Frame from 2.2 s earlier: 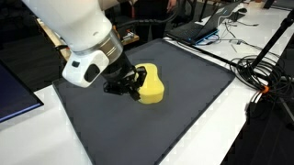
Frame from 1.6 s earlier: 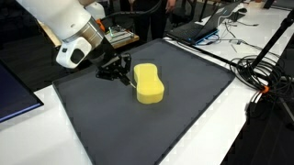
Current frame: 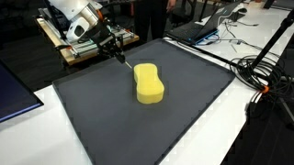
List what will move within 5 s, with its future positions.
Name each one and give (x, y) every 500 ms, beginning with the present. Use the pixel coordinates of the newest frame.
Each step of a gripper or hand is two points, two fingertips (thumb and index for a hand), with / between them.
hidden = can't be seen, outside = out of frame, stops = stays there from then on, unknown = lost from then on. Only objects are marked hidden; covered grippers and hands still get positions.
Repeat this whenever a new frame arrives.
wooden stick with black handle: (124, 62) (133, 58) (137, 56) (139, 58) (140, 60) (141, 61) (141, 58) (137, 47) (132, 24) (138, 21) (144, 23)
gripper: (121, 61)/(123, 60) (131, 58)/(134, 57) (135, 56)/(138, 55) (137, 56)/(139, 56) (140, 58)/(141, 57) (141, 62)/(143, 61) (142, 64)/(144, 63) (135, 47)/(137, 47) (129, 26)/(131, 25) (136, 17)/(138, 17) (150, 23)/(151, 23)

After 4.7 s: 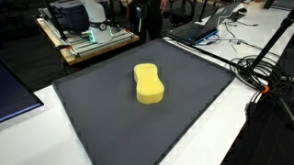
wooden stick with black handle: (140, 20) (145, 24) (151, 29) (150, 31) (152, 36) (155, 43) (161, 46) (170, 49) (178, 54) (178, 63) (169, 75)
human hand on the left: (129, 4)/(127, 6) (133, 3)/(131, 5) (136, 1)/(135, 4) (138, 1)/(136, 4) (139, 1)/(137, 4) (140, 2)/(139, 5) (141, 2)/(139, 5) (142, 3)/(140, 6) (142, 3)/(139, 7) (138, 4)/(137, 8) (135, 7)/(134, 11)
human hand on the right: (161, 8)/(162, 13) (168, 7)/(168, 12) (174, 7)/(174, 11) (172, 7)/(170, 12) (172, 6)/(170, 11) outside (164, 2)/(162, 5) (163, 4)/(161, 9) (159, 8)/(157, 15) (147, 9)/(145, 17) (140, 11)/(138, 20)
gripper: (141, 17)/(142, 17) (152, 26)/(153, 26) (152, 26)/(153, 27) (152, 29)/(153, 30) (154, 34)/(155, 35) (158, 42)/(158, 42) (163, 45)/(163, 46) (173, 47)/(174, 48) (181, 51)/(183, 51) (180, 61)/(182, 60) (168, 74)/(170, 73)

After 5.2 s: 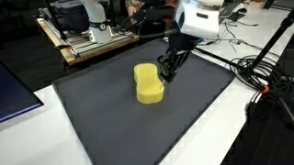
wooden stick with black handle: (165, 81) (162, 85) (153, 86) (140, 93) (130, 90) (126, 87) (124, 79) (118, 65) (112, 51) (125, 46) (131, 35)
human hand on the left: (134, 9)/(133, 13) (138, 4)/(134, 9) (136, 3)/(132, 8) outside (133, 1)/(131, 4) outside outside outside outside outside outside
human hand on the right: (137, 12)/(135, 22) outside outside (171, 4)/(171, 9) (170, 5)/(169, 10) (169, 6)/(169, 11) (169, 7)/(169, 11) (169, 7)/(168, 12) (169, 7)/(168, 12) (169, 8)/(169, 13) (167, 8)/(166, 13)
gripper: (164, 78)/(167, 77) (161, 84)/(163, 82) (151, 85)/(153, 84) (134, 92)/(137, 90) (126, 91)/(129, 89) (122, 87)/(124, 85) (121, 79)/(123, 77) (115, 64)/(118, 62) (110, 51)/(112, 50) (123, 44)/(125, 43) (131, 32)/(133, 32)

